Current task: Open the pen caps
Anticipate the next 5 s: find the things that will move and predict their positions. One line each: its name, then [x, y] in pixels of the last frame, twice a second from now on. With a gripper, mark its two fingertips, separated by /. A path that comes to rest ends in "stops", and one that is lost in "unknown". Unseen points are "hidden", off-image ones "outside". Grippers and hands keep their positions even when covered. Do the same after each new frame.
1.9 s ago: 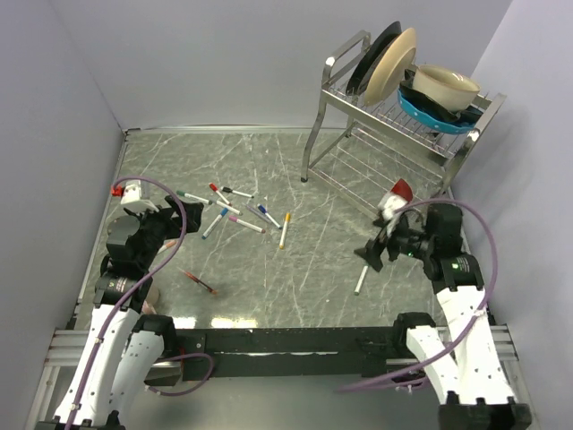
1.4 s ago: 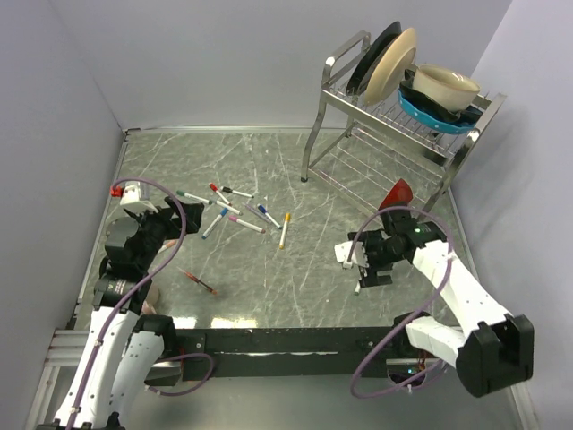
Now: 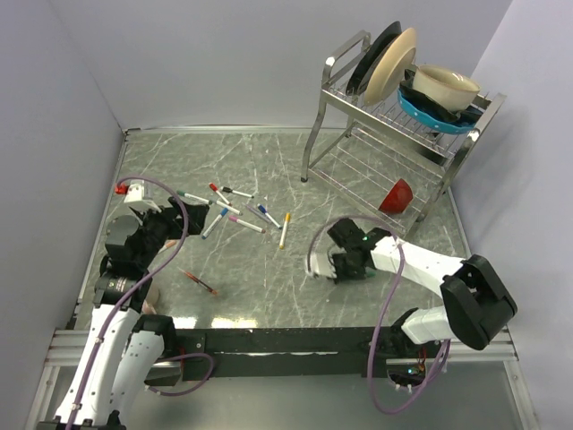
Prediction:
white marker body with green tip: [353, 276] [321, 231] [319, 230] [317, 229] [317, 229] [316, 229] [289, 228] [298, 265] [311, 288] hidden [308, 268]
green marker cap: [369, 275] [321, 254] [317, 252] hidden hidden hidden hidden hidden hidden hidden [291, 266]
robot's left gripper: [180, 208]/[207, 205] [232, 228]/[246, 228] [292, 250]/[307, 249] [308, 247]/[319, 247] [316, 250]/[322, 250] [319, 252]/[319, 252] [290, 247]/[290, 247] [290, 283]/[290, 283] [306, 301]/[306, 301] [297, 295]/[302, 298] [264, 250]/[275, 252]
robot's right gripper: [348, 275]/[348, 275] [324, 222]/[324, 222] [315, 225]/[315, 225] [315, 224]/[316, 224] [316, 225]/[316, 225] [315, 225]/[315, 225] [312, 238]/[321, 228] [320, 283]/[317, 250] [321, 296]/[312, 271] [314, 292]/[313, 291] [306, 262]/[306, 260]

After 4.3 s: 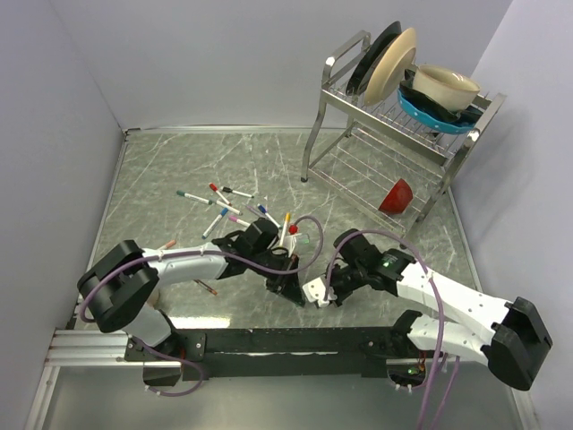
white marker body with green tip: hidden [311, 282] [304, 246] [304, 245] [304, 245] [302, 245] [295, 246] [303, 246] [321, 240] [332, 238] [333, 241]
green marker cap: hidden [292, 285] [290, 236] [290, 235] hidden hidden hidden hidden hidden hidden hidden
robot's left gripper: [303, 304]/[304, 304] [276, 253]/[288, 262] [267, 238]/[277, 234] [283, 229]/[290, 226] [290, 227]/[294, 226] [293, 225]/[294, 225] [241, 200]/[242, 199] [225, 208]/[227, 207] [251, 249]/[253, 249] [262, 276]/[264, 275] [258, 265]/[260, 265]
robot's right gripper: [316, 293]/[315, 291] [309, 285]/[309, 282] [300, 251]/[301, 249] [298, 251]/[298, 249] [297, 252]/[298, 250] [297, 252]/[298, 250] [292, 255]/[293, 253] [303, 249]/[305, 247] [324, 241]/[326, 240] [333, 243]/[335, 241] [336, 246]/[338, 245]

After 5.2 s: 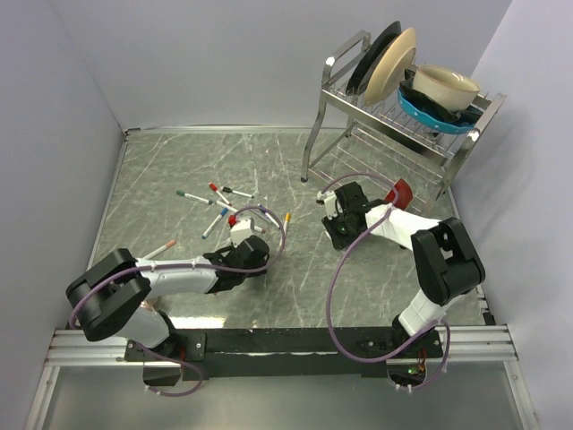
thin red pen: [201, 282] [201, 282] [201, 282] [201, 282] [201, 282] [202, 280] [207, 275] [214, 270] [232, 260] [273, 238] [303, 239]
clear pen cap: hidden hidden hidden hidden hidden hidden hidden hidden hidden [272, 214] [303, 217]
robot's left gripper: [256, 262]/[264, 261] [247, 262]/[263, 260] [221, 262]/[243, 250] [201, 283]/[218, 264] [201, 285]/[215, 269] [203, 284]/[210, 276] [206, 282]/[210, 278] [210, 278]/[210, 278] [236, 264]/[236, 264] [280, 244]/[280, 244] [305, 246]/[305, 246]
robot's right gripper: [335, 247]/[339, 244] [333, 248]/[340, 243] [328, 244]/[336, 234] [325, 241]/[332, 230] [325, 242]/[332, 230] [325, 242]/[332, 230] [325, 241]/[331, 229] [325, 240]/[331, 228] [320, 246]/[324, 233] [310, 250]/[316, 236] [306, 238]/[314, 228]

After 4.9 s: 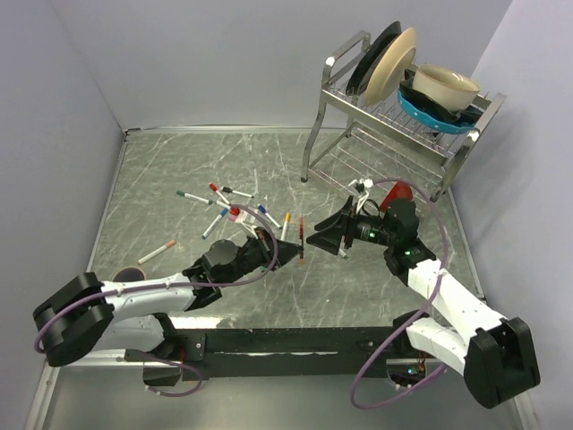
thin red pen: [302, 239] [314, 239] [317, 246] [319, 255] [318, 255] [318, 251] [328, 238] [340, 236] [343, 243] stops
clear pen cap: [302, 217] [314, 216] hidden hidden hidden hidden hidden hidden hidden hidden [262, 259]
robot's left gripper: [302, 247]/[302, 247] [317, 246]/[317, 246] [303, 240]/[318, 247] [301, 228]/[315, 234] [322, 232]/[323, 232] [277, 188]/[278, 188] [252, 227]/[254, 227] [244, 267]/[246, 267] [250, 268]/[253, 266] [244, 269]/[259, 263] [217, 232]/[244, 224]
robot's right gripper: [307, 237]/[315, 226] [308, 234]/[310, 231] [310, 243]/[310, 243] [311, 252]/[311, 251] [311, 254]/[311, 253] [307, 256]/[307, 255] [321, 228]/[322, 227] [338, 235]/[339, 234] [340, 243]/[344, 240] [339, 247]/[346, 241] [332, 246]/[340, 237]

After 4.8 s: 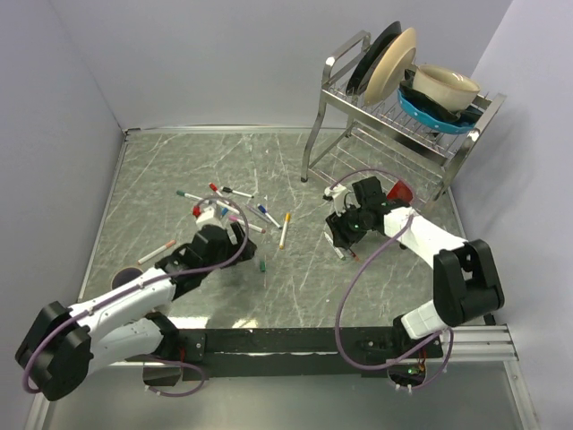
white marker body with blue tip: hidden [212, 226] [211, 226] [212, 234] [231, 236] [276, 242] [303, 232] [306, 233] [307, 238] [309, 246] [310, 247]
light blue marker cap: [224, 212] hidden hidden hidden [236, 212] [271, 221] [297, 212] [299, 214] [296, 219] hidden hidden
robot's left gripper: [230, 252]/[254, 245] [211, 218]/[234, 215] [204, 223]/[216, 222] [210, 232]/[213, 232] [227, 235]/[230, 234] [278, 242]/[280, 242] [305, 234]/[307, 233] [310, 236]/[311, 235] [299, 231]/[310, 226] [296, 228]/[307, 225] [299, 225]/[304, 224]
robot's right gripper: [335, 245]/[344, 236] [327, 248]/[334, 237] [325, 248]/[332, 236] [325, 247]/[332, 235] [320, 248]/[324, 235] [304, 260]/[307, 249] [301, 251]/[306, 244] [304, 247]/[304, 247] [304, 250]/[305, 248] [306, 258]/[306, 257] [306, 258]/[306, 256]

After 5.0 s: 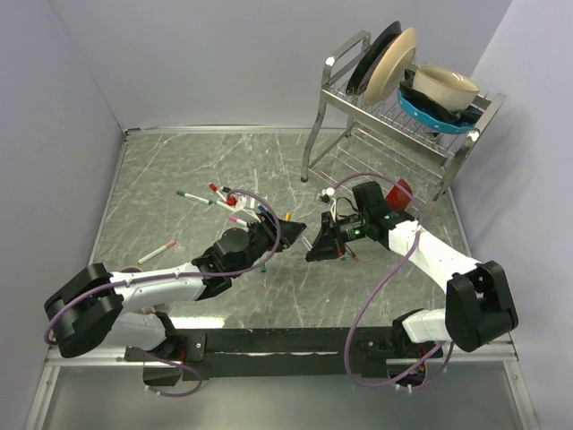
white marker body with blue tip: [310, 247] [308, 245] [302, 245] [296, 244] [292, 246] [307, 237] [320, 246] [321, 248] stops
robot's left gripper: [299, 225]/[304, 224] [298, 221]/[302, 220] [301, 225]/[307, 224] [299, 221]/[300, 221] [233, 200]/[234, 199] [237, 245]/[238, 244] [254, 262]/[256, 261] [256, 265]/[262, 262] [242, 267]/[262, 260] [270, 233]/[290, 232] [276, 237]/[289, 238]
robot's right gripper: [306, 258]/[306, 256] [305, 259]/[306, 257] [305, 259]/[305, 257] [303, 256]/[303, 255] [297, 261]/[297, 259] [312, 250]/[314, 248] [326, 256]/[328, 254] [328, 258]/[332, 254] [327, 256]/[331, 251] [328, 235]/[333, 228] [331, 227]/[336, 220]

